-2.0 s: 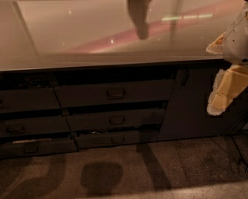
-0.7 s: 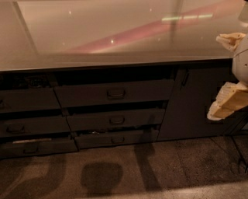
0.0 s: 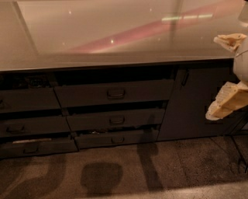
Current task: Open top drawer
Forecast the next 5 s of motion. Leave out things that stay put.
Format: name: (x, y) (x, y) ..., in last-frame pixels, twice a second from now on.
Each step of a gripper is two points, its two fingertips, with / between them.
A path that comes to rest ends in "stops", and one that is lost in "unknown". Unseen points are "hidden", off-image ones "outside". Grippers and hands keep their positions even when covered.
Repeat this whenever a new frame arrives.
robot gripper: (215, 40)/(208, 117) (211, 40)/(206, 117) (207, 38)/(201, 116) (206, 44)/(199, 114) (203, 56)/(196, 113) (202, 61)/(196, 113) (201, 61)/(195, 114) (202, 60)/(194, 117) (200, 61)/(192, 114) (188, 68)/(185, 114) (185, 70)/(183, 115)

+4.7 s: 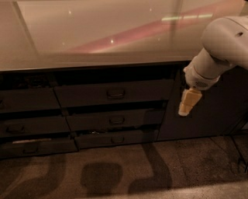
robot gripper: (184, 70)/(183, 113) (185, 71)/(183, 116) (185, 74)/(185, 121) (185, 79)/(188, 127) (185, 83)/(190, 133) (184, 83)/(192, 133) (186, 87)/(192, 133) (190, 94)/(193, 133) (193, 99)/(194, 132) (186, 99)/(186, 132) (179, 98)/(179, 131)

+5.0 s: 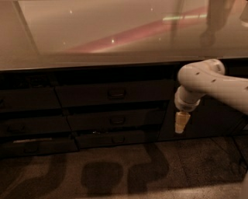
robot gripper: (179, 98)/(179, 131) (172, 98)/(172, 133) (173, 100)/(174, 139) (177, 102)/(177, 144) (175, 99)/(175, 142) (177, 103)/(171, 144) (178, 106)/(169, 146) (178, 105)/(168, 145) (180, 98)/(168, 136) (181, 85)/(168, 123) (180, 79)/(167, 117)

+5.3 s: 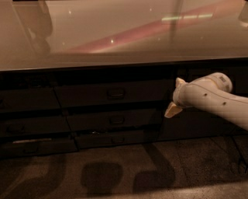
robot gripper: (178, 79)/(166, 117) (167, 77)/(160, 115) (157, 76)/(153, 114) (150, 75)/(149, 113) (150, 75)/(149, 111) (151, 75)/(150, 109) (155, 77)/(153, 110) (156, 78)/(154, 111) (156, 79)/(155, 108) (155, 82)/(155, 98) (155, 84)/(155, 91)

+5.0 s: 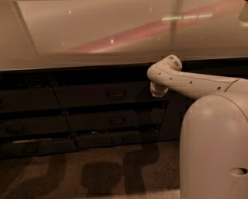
dark drawer with metal handle: (115, 91) (115, 91) (115, 93) (115, 94) (114, 94) (115, 95) (115, 95) (115, 96) (115, 97) stops
robot gripper: (155, 84)/(155, 91) (156, 84)/(156, 91) (157, 86)/(157, 92) (156, 87)/(156, 93) (156, 87)/(156, 94) (157, 88)/(157, 94) (157, 89)/(157, 95) (157, 89)/(157, 96) (158, 90)/(158, 96) (158, 91)/(158, 98) (158, 92)/(158, 99)

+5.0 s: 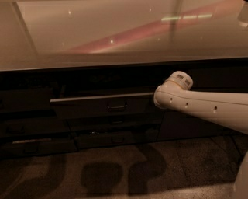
dark drawer with metal handle: (115, 99) (115, 99) (115, 100) (115, 101) (115, 102) stops
robot gripper: (158, 92)/(158, 99) (159, 93)/(159, 99) (159, 94)/(159, 100) (160, 95)/(160, 101) (160, 94)/(160, 101) (160, 95)/(160, 102) (160, 98)/(160, 104) (161, 98)/(161, 104) (161, 99)/(161, 106) (160, 93)/(160, 99) (158, 82)/(158, 88)

